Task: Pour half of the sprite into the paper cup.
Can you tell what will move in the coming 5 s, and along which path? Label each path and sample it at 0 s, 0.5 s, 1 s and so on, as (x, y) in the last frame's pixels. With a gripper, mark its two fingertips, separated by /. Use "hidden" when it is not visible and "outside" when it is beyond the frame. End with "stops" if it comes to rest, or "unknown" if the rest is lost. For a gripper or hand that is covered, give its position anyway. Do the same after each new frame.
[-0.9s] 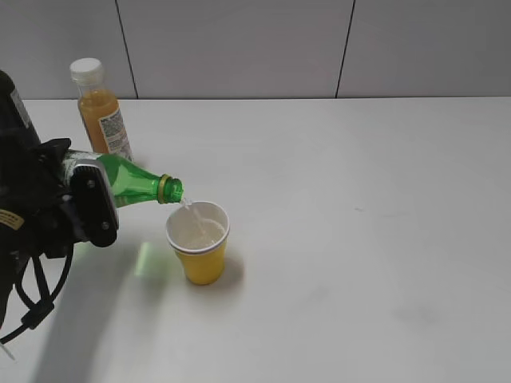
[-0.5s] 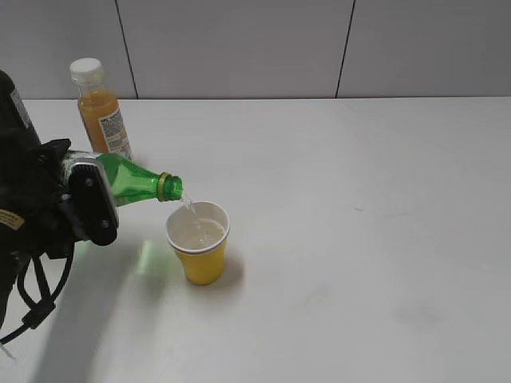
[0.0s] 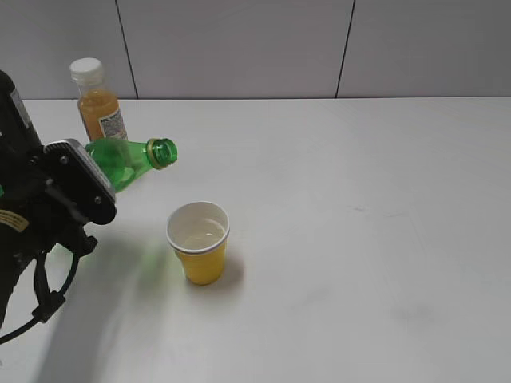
green Sprite bottle: (81, 173) (89, 159) (102, 141) (121, 118) (140, 95) (161, 116) (172, 127) stops
robot's left gripper: (63, 149)/(87, 179) (85, 148)/(117, 171) (88, 144)/(122, 157) (105, 109)/(134, 120) (155, 101)/(180, 114) (183, 128)/(205, 140) (182, 133)/(206, 146) (172, 118)/(208, 138) (143, 130)/(181, 150) (88, 129)/(131, 147) (17, 138)/(67, 154)

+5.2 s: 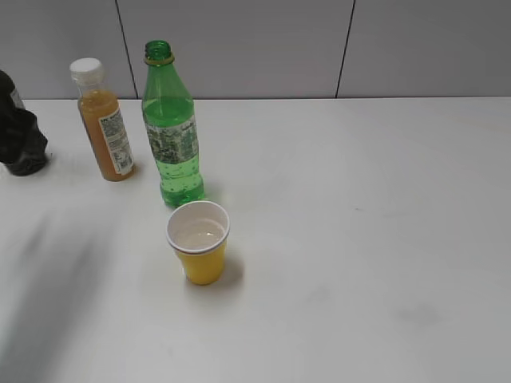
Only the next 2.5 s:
robot's left gripper: outside/(46, 146) outside outside outside outside outside

